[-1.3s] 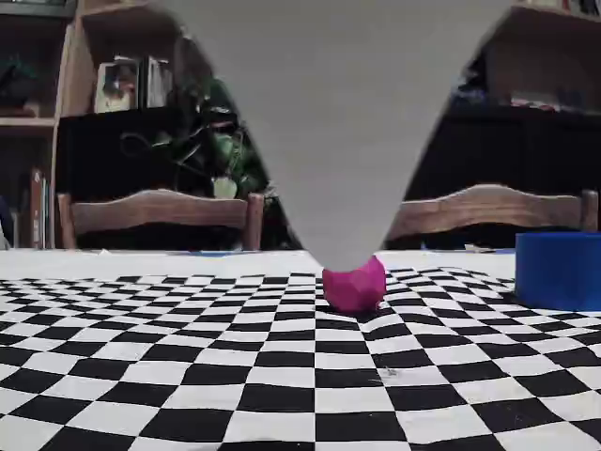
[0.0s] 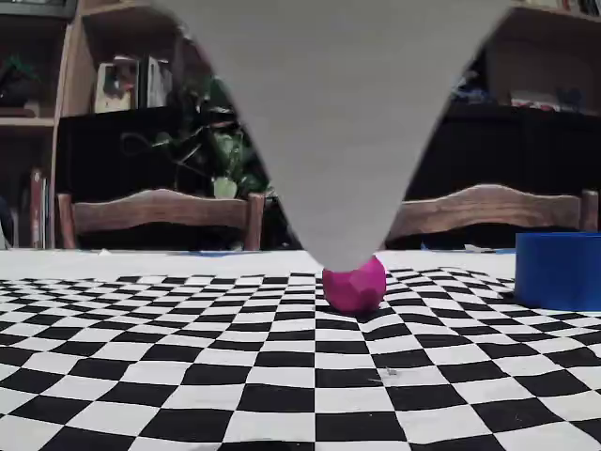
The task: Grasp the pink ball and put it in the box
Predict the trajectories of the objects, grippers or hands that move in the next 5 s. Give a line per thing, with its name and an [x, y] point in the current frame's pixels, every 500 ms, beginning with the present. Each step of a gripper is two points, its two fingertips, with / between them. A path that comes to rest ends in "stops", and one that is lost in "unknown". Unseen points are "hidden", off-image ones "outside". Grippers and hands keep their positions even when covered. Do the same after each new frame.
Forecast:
white robot gripper: [334, 258]/[344, 268] [334, 258]/[344, 268] [334, 258]/[344, 268] [334, 258]/[344, 268] [334, 258]/[344, 268] [334, 258]/[344, 268] [334, 258]/[344, 268] [333, 234]/[343, 243] [327, 110]/[337, 119] [324, 36]/[333, 44] outside

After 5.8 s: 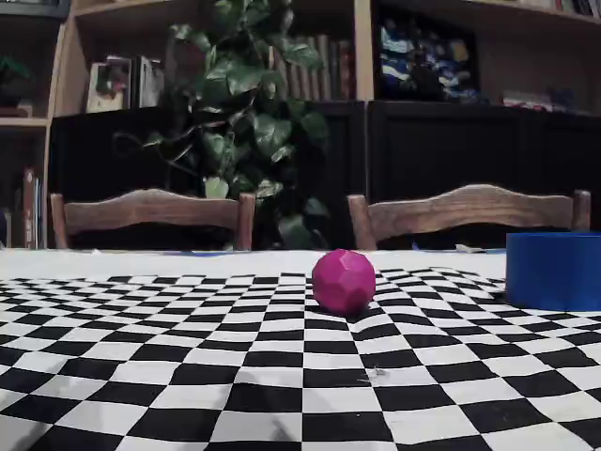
pink ball: [344, 283] [331, 283] [317, 283] [317, 283] [317, 283] [317, 283] [322, 282] stops
white robot gripper: outside outside outside [182, 12]/[369, 8] [186, 35]/[368, 32] [191, 73]/[367, 70] [200, 111]/[365, 109] [208, 144]/[363, 143] [213, 152]/[361, 152] [218, 160]/[359, 161] [224, 170]/[356, 172]

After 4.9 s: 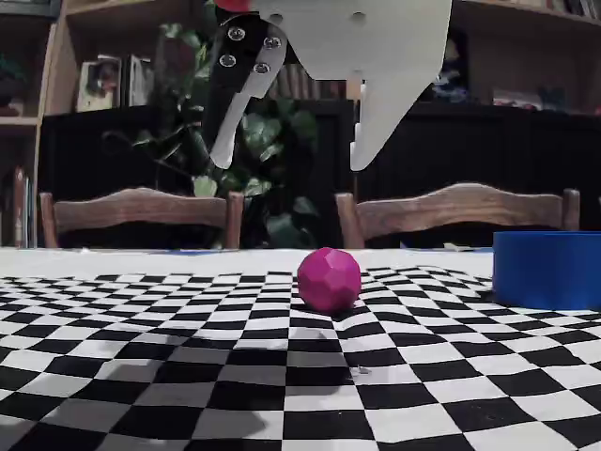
pink ball: [329, 281] [307, 280] [307, 280] [307, 280] [306, 280] [299, 280] [292, 280] stops
white robot gripper: [223, 166]/[357, 168] [228, 183]/[355, 185] [232, 202]/[353, 203] [236, 219]/[352, 220] [240, 233]/[351, 235] [241, 239]/[350, 241] [243, 245]/[349, 247] [244, 253]/[349, 255] [245, 261]/[348, 263] [246, 267]/[348, 269] [247, 273]/[348, 276]

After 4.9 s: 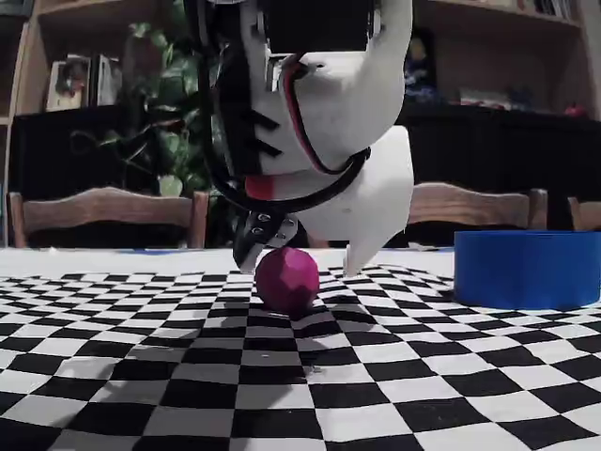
pink ball: [286, 280] [292, 280] [298, 280] [300, 280] [301, 280] [310, 279] [316, 237] [315, 169] [315, 141] stops
white robot gripper: [247, 272]/[348, 274] [248, 280]/[348, 283] [249, 289]/[348, 291] [252, 287]/[348, 290] [255, 283]/[348, 285] [271, 284]/[349, 285] [279, 246]/[350, 247] [276, 182]/[351, 183] [275, 156]/[351, 156] stops

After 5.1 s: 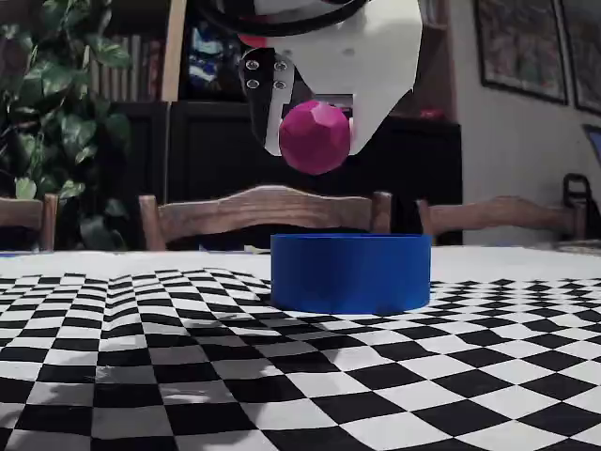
pink ball: [315, 137] [315, 143] [315, 148] [315, 154] [315, 165] [315, 188] [315, 197] [315, 201] hidden hidden hidden
white robot gripper: [275, 153]/[351, 153] [277, 157]/[349, 156] [280, 160]/[347, 159] [282, 164]/[345, 163] [283, 173]/[345, 173] [283, 195]/[344, 195] [284, 203]/[343, 203] [284, 205]/[343, 205] [275, 206]/[342, 207] [259, 205]/[342, 207] [257, 171]/[340, 182]

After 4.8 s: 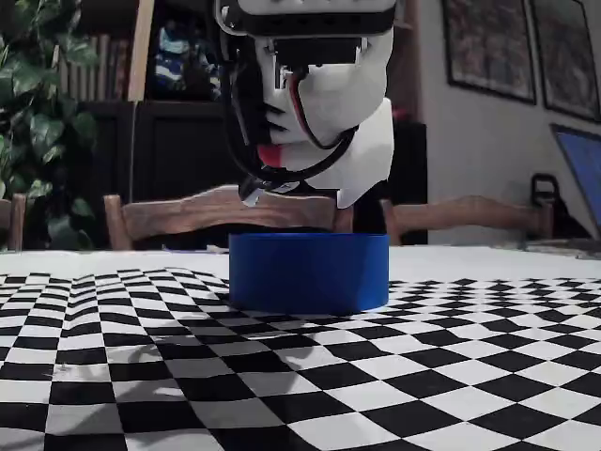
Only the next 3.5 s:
white robot gripper: [250, 205]/[342, 207] [267, 121]/[338, 145] [284, 37]/[334, 84] [300, 56]/[336, 95] [316, 101]/[338, 125] [332, 146]/[341, 155] [335, 238]/[344, 247] [335, 256]/[345, 266]

